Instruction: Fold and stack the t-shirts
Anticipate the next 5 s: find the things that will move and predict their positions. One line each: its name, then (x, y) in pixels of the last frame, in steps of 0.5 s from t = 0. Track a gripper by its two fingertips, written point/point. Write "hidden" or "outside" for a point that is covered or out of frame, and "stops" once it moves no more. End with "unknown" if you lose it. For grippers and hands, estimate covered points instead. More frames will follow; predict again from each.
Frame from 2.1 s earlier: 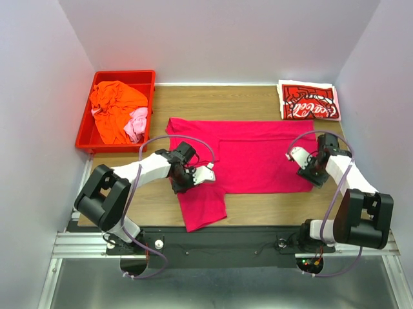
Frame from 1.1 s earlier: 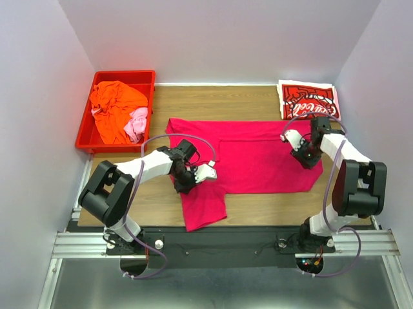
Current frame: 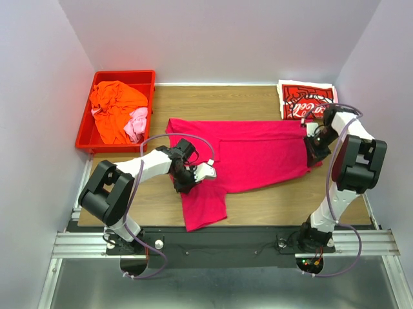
robot's left gripper: (188, 193)/(188, 193) (189, 193)/(189, 193) (189, 193)/(189, 193) (189, 193)/(189, 193) (189, 193)/(189, 193) (189, 193)/(189, 193) (189, 193)/(189, 193) (186, 194)/(186, 194) (180, 193)/(181, 197) (181, 191)/(182, 196) (180, 183)/(182, 187)
robot's right gripper: (308, 167)/(308, 167) (289, 155)/(295, 154) (296, 160)/(302, 159) (290, 147)/(297, 146) (282, 142)/(288, 142) (282, 146)/(288, 145) (288, 141)/(288, 141) (314, 163)/(314, 163) (319, 185)/(323, 183) (318, 185)/(327, 176) (322, 186)/(325, 180)

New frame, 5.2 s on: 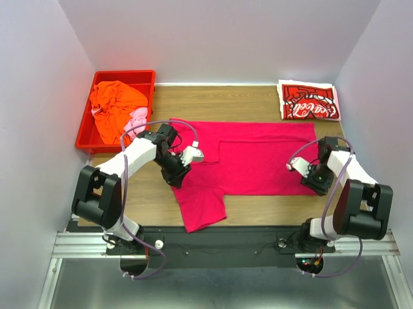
robot's left gripper: (179, 184)/(180, 188) (177, 185)/(179, 189) (175, 191)/(176, 193) (181, 198)/(181, 201) (182, 200)/(182, 204) (188, 194)/(188, 198) (181, 203)/(182, 207) (181, 201)/(181, 201) (182, 194)/(184, 202) (183, 200)/(184, 204) (180, 193)/(180, 193)

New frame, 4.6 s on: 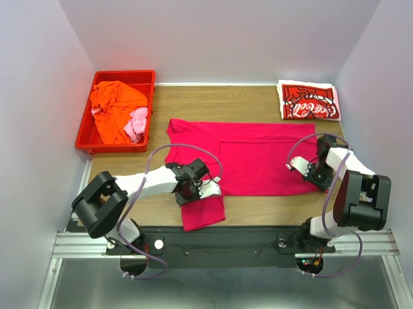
magenta t-shirt: (239, 165) (238, 164) (242, 153) (244, 146) (243, 145) (243, 145) (243, 145) (244, 145) stops
robot's left gripper: (184, 202)/(184, 202) (180, 187)/(180, 187) (179, 156)/(179, 156) (180, 145)/(180, 145) (176, 140)/(178, 145) (166, 146)/(171, 152) (172, 161)/(177, 166) (174, 166)/(174, 166) (168, 166)/(172, 170) (168, 171)/(173, 176) (167, 171)/(171, 174)
robot's right gripper: (324, 191)/(324, 191) (326, 189)/(326, 189) (330, 166)/(330, 166) (325, 151)/(325, 151) (321, 142)/(324, 136) (324, 152)/(329, 151) (313, 155)/(318, 156) (315, 163)/(315, 163) (318, 162)/(323, 162) (326, 161)/(333, 163) (321, 163)/(326, 165)

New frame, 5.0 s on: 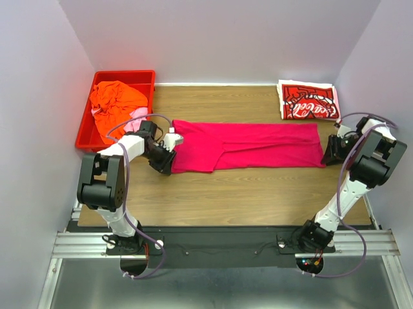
robot's left gripper: (167, 170)/(170, 174) (168, 162)/(172, 164) (163, 159)/(167, 161) (167, 161)/(172, 163) (166, 161)/(166, 161) (162, 166)/(164, 167) (166, 156)/(170, 161) (171, 169)/(176, 172) (169, 171)/(173, 174) (172, 173)/(172, 173) (177, 161)/(177, 161)
robot's right gripper: (321, 163)/(326, 164) (321, 164)/(323, 164) (322, 164)/(322, 164) (322, 164)/(322, 164) (323, 166)/(323, 166) (323, 174)/(323, 174) (325, 157)/(330, 157) (257, 154)/(262, 154) (217, 173)/(222, 173) (207, 177)/(213, 177) (207, 171)/(214, 172)

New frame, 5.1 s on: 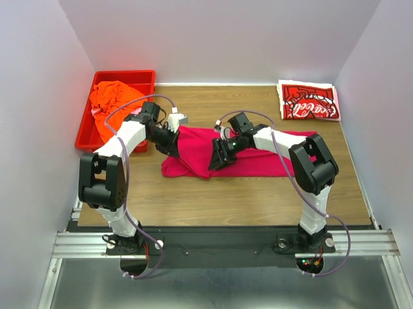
robot's left gripper: (179, 156)/(179, 156) (189, 129)/(189, 129) (193, 128)/(193, 128) (191, 128)/(191, 128) (191, 128)/(191, 128) (191, 129)/(191, 129) (191, 127)/(191, 127) (189, 126)/(189, 126) (186, 129)/(186, 129) (181, 152)/(181, 152) (175, 148)/(178, 149)
robot's right gripper: (209, 170)/(215, 170) (229, 136)/(235, 137) (230, 131)/(235, 131) (204, 149)/(209, 141) (203, 152)/(207, 143) (201, 155)/(204, 149) (206, 149)/(206, 149) (221, 127)/(221, 127) (217, 130)/(217, 130) (219, 143)/(220, 143) (243, 135)/(248, 130)

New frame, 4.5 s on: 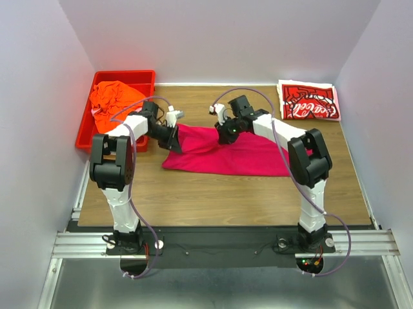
magenta t-shirt: (243, 152) (244, 153) (244, 154) (241, 158) (239, 162) (238, 161) (236, 156) (234, 157) (229, 160) (226, 158) (228, 152)
robot's left gripper: (181, 152)/(181, 152) (175, 148)/(178, 149) (188, 152)/(189, 152) (192, 114)/(194, 115) (193, 115)/(195, 115) (194, 142)/(194, 142) (204, 116)/(204, 116) (201, 104)/(202, 104) (201, 132)/(202, 132) (206, 129)/(206, 130) (208, 121)/(209, 121)
robot's right gripper: (219, 143)/(220, 143) (243, 135)/(248, 130) (273, 152)/(276, 150) (255, 169)/(260, 165) (265, 170)/(267, 168) (257, 190)/(259, 187) (247, 168)/(252, 165) (249, 177)/(252, 176) (233, 188)/(236, 187) (236, 154)/(239, 152) (231, 125)/(235, 125)

